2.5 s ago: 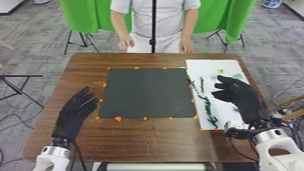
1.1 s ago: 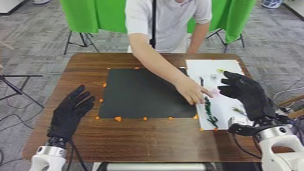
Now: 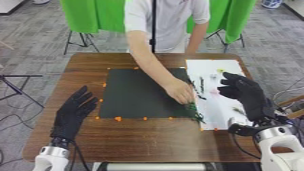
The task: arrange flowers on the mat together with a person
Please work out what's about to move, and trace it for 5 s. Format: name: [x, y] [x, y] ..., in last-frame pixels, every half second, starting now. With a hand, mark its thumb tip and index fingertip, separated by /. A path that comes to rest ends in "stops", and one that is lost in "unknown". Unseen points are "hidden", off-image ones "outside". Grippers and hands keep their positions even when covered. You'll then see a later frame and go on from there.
green leafy sprig: [194, 108] [113, 90] [115, 102] [118, 104] stops
right black-gloved robot hand: [219, 93]/[224, 74] [219, 93]/[224, 74] [220, 92]/[224, 74] [220, 92]/[224, 73] [219, 92]/[224, 73] [219, 92]/[223, 74] [225, 95]/[228, 80] [253, 100]/[271, 94] [247, 116]/[264, 109] [246, 122]/[261, 115] [247, 122]/[260, 118]
human hand on the left: [193, 99]/[190, 103] [121, 81]/[116, 81] [119, 87]/[109, 92] [122, 98]/[115, 101] [121, 82]/[113, 89] [130, 41]/[125, 45] outside outside outside outside outside

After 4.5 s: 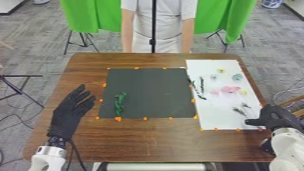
branched sprig with olive buds: [247, 114] [247, 114] [248, 114] [248, 112] [231, 101] [180, 94] [155, 94] [145, 99] [140, 102] stops
left black-gloved robot hand: [94, 98]/[84, 85] [95, 98]/[84, 85] [95, 98]/[85, 85] [95, 99]/[85, 86] [96, 99]/[86, 87] [98, 100]/[88, 87] [100, 99]/[90, 86] [103, 98]/[93, 85] [105, 98]/[95, 85] [105, 98]/[96, 85] [101, 98]/[91, 85]
right black-gloved robot hand: [246, 122]/[261, 115] [247, 122]/[260, 118] [248, 121]/[258, 120] [248, 120]/[254, 119] [235, 106]/[241, 108] [186, 97]/[190, 94] [159, 96]/[162, 92] [147, 102]/[149, 97] [140, 105]/[142, 100] [136, 100]/[143, 94] [150, 91]/[160, 82]

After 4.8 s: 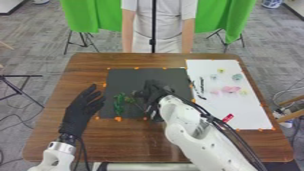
dark forked sprig: [198, 88] [198, 88] [198, 88] [198, 88] [198, 88] [198, 88] [192, 85] [176, 95] [167, 103] stops
left black-gloved robot hand: [105, 98]/[95, 85] [95, 98]/[85, 85] [85, 98]/[74, 86] [85, 97]/[74, 85] [88, 97]/[77, 85] [91, 97]/[80, 84] [93, 97]/[82, 85] [90, 97]/[79, 84] stops
right black-gloved robot hand: [134, 95]/[145, 88] [174, 86]/[181, 74] [214, 78]/[217, 60] [233, 86]/[238, 68] [236, 89]/[240, 71] [233, 88]/[236, 71] [228, 86]/[230, 69] [226, 89]/[228, 67] [225, 91]/[226, 69] [221, 89]/[220, 71] [219, 88]/[220, 73]
human hand on the left: outside outside outside outside [141, 46]/[141, 56] [176, 68]/[174, 75] [186, 78]/[183, 81] [171, 87]/[168, 90] [165, 90]/[161, 94] [148, 64]/[143, 68] [130, 40]/[127, 44]

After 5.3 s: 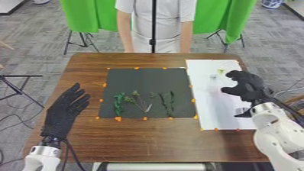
small pink flower: [215, 92] [215, 92] [216, 92] [214, 89] [181, 79] [130, 83] [112, 97] [108, 101] [108, 102] [108, 104] [111, 105]
left black-gloved robot hand: [89, 96]/[78, 84] [90, 96]/[80, 84] [90, 95]/[79, 83] [89, 95]/[78, 83] [82, 96]/[71, 83] [79, 93]/[70, 80] [82, 91]/[74, 78] [86, 89]/[78, 76] [90, 84]/[83, 72] [91, 84]/[84, 71] [88, 85]/[81, 73]
right black-gloved robot hand: [222, 90]/[227, 75] [215, 94]/[218, 82] [218, 95]/[219, 87] [215, 91]/[217, 86] [185, 84]/[184, 77] [136, 85]/[131, 78] [114, 96]/[109, 91] [109, 99]/[104, 93] [109, 100]/[105, 95] [110, 100]/[104, 92] [98, 97]/[98, 85]

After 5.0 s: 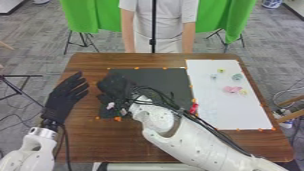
large pink flower: [232, 89] [232, 89] [232, 89] hidden hidden hidden [219, 85] [168, 79] [126, 81] [121, 85] [121, 85]
left black-gloved robot hand: [88, 85]/[81, 73] [84, 91]/[75, 79] [83, 96]/[72, 85] [87, 97]/[76, 85] [87, 97]/[76, 86] [87, 97]/[76, 86] stops
right black-gloved robot hand: [98, 97]/[98, 85] [158, 89]/[156, 74] [209, 85]/[208, 67] [222, 94]/[225, 75] [222, 94]/[226, 77] [221, 93]/[225, 75] [220, 93]/[224, 76] [220, 93]/[224, 76] [220, 94]/[223, 77] [219, 95]/[223, 78] [222, 91]/[224, 75]
human hand on the left: outside outside outside outside [149, 44]/[149, 51] [205, 73]/[209, 80] [214, 79]/[218, 84] [160, 68]/[163, 74] [121, 70]/[122, 77] [119, 58]/[115, 64] outside

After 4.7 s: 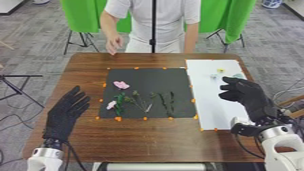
pale yellow flower: hidden hidden hidden [243, 92] [243, 92] [242, 92] [205, 85] [154, 88] [126, 95] [125, 94] [126, 92]
left black-gloved robot hand: [89, 98]/[78, 86] [89, 99]/[78, 87] [88, 99]/[77, 87] [88, 99]/[78, 87] [89, 98]/[79, 86] [89, 98]/[79, 86] [89, 99]/[79, 87] [91, 99]/[81, 87] [93, 98]/[83, 86] [94, 97]/[85, 85] [95, 97]/[86, 85]
right black-gloved robot hand: [219, 95]/[223, 79] [223, 88]/[224, 73] [230, 84]/[230, 69] [244, 90]/[248, 77] [246, 95]/[246, 85] [242, 95]/[241, 88] [205, 87]/[204, 81] [156, 89]/[152, 83] [128, 96]/[122, 90] [126, 96]/[121, 88] [127, 97]/[122, 85]

